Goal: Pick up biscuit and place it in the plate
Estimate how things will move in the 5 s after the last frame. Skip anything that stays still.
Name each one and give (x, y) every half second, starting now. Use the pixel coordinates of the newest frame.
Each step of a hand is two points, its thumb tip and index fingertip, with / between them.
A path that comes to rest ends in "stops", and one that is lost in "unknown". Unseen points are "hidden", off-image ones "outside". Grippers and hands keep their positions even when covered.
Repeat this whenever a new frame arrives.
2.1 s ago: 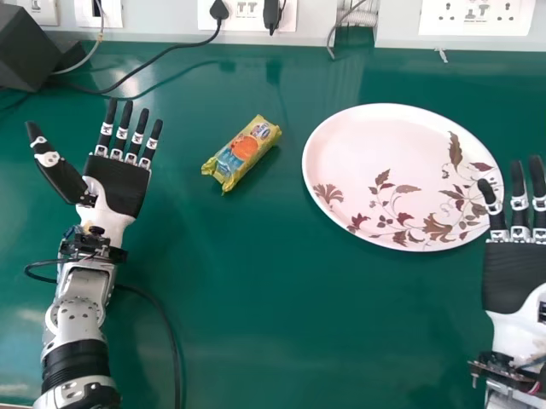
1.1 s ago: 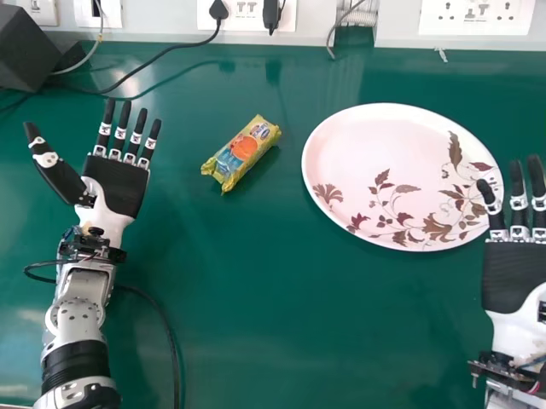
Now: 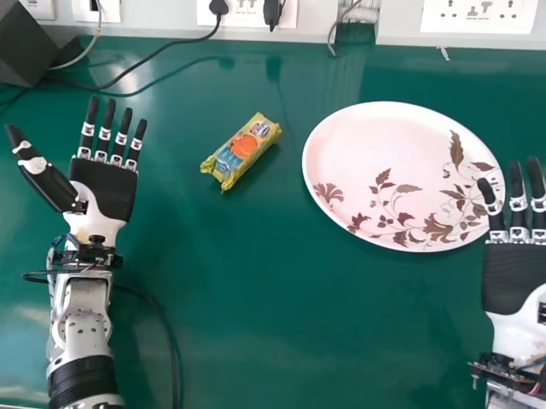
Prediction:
left robot hand: (10, 126)/(95, 97) (8, 114)/(94, 84) (7, 99)/(93, 66) (13, 82)/(92, 47) (40, 69)/(101, 27) (85, 60)/(115, 11) (135, 52)/(140, 3) (176, 56)/(166, 8) (207, 75)/(187, 19) (237, 93)/(208, 30) (256, 109)/(222, 43)

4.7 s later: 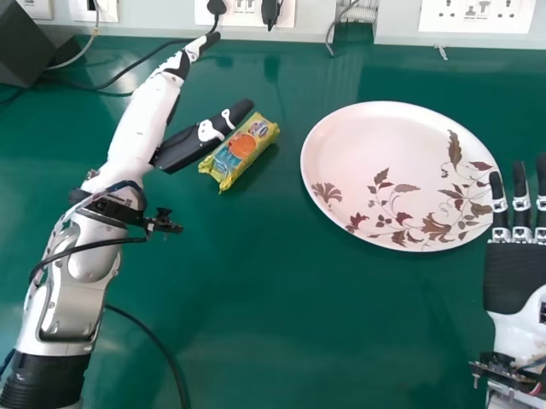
left robot hand: (251, 102)/(218, 35) (261, 115)/(226, 50) (270, 127)/(234, 65) (276, 137)/(241, 76) (274, 137)/(239, 80) (273, 140)/(238, 88) (275, 150)/(243, 102) (275, 158)/(244, 114) (269, 163)/(236, 122) (268, 168)/(233, 128) (270, 170)/(235, 131)

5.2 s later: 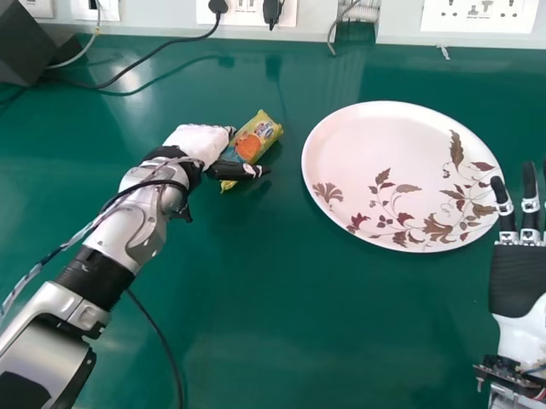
yellow biscuit packet: (244, 150) (246, 147) (248, 145) (250, 143) (252, 143) (252, 142) (252, 141) (252, 140) (252, 139) (252, 137) (253, 134)
left robot hand: (270, 170)/(235, 131) (271, 168)/(237, 129) (272, 169)/(240, 126) (273, 169)/(243, 123) (274, 169)/(244, 125) (273, 166)/(242, 127) (270, 163)/(241, 129) (266, 160)/(239, 130) (262, 158)/(238, 130) (262, 156)/(237, 130) (264, 153)/(239, 126)

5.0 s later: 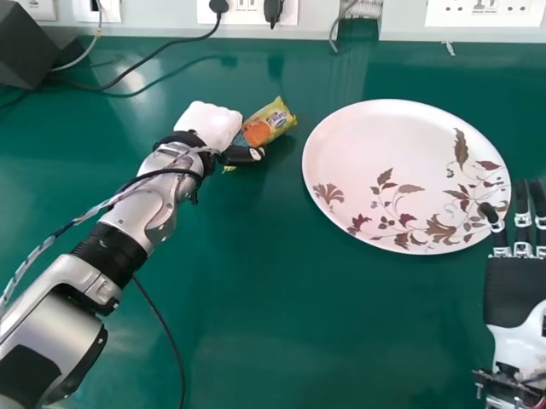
yellow biscuit packet: (253, 134) (252, 132) (252, 133) (255, 134) (249, 132) (250, 120) (252, 109) (256, 99) (260, 89) (271, 80) (281, 73)
left robot hand: (264, 153)/(239, 126) (263, 150)/(238, 124) (264, 150)/(237, 125) (268, 152)/(240, 126) (261, 150)/(236, 123) (266, 134)/(235, 109) (269, 125)/(236, 98) (273, 116)/(239, 88) (278, 107)/(242, 77) (290, 99)/(253, 67) (300, 93)/(262, 59)

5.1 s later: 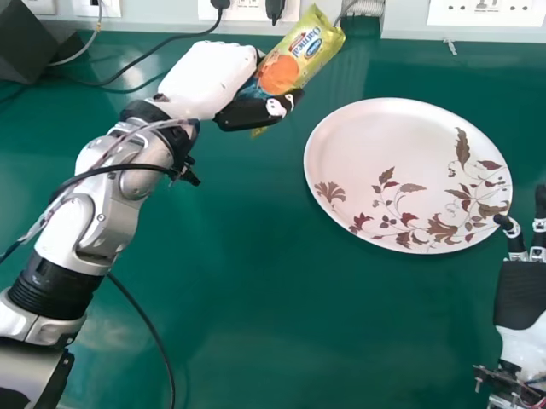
yellow biscuit packet: (283, 72) (300, 69) (314, 71) (330, 75) (350, 84) (372, 101) (393, 118) (394, 128) (394, 137) (394, 147) (392, 159)
left robot hand: (302, 92)/(264, 58) (319, 91)/(280, 56) (334, 94)/(294, 56) (350, 98)/(311, 60) (368, 107)/(331, 69) (387, 124)/(356, 85) (405, 141)/(381, 101) (406, 150)/(382, 112) (406, 159)/(384, 123) (407, 168)/(386, 134) (403, 180)/(385, 147)

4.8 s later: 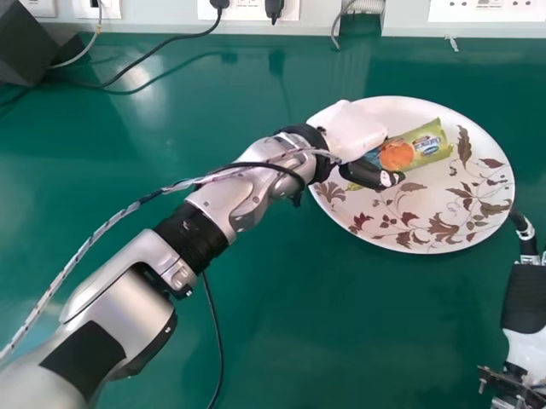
yellow biscuit packet: (392, 156) (392, 164) (395, 164) (398, 165) (401, 168) (401, 170) (400, 173) stops
left robot hand: (404, 176)/(386, 143) (400, 186)/(385, 152) (402, 186)/(387, 153) (404, 187)/(392, 154) (404, 190)/(395, 157) (403, 192)/(397, 158) (405, 195)/(398, 158) (406, 201)/(400, 157) (405, 203)/(401, 155) (404, 204)/(400, 153) (404, 204)/(398, 150)

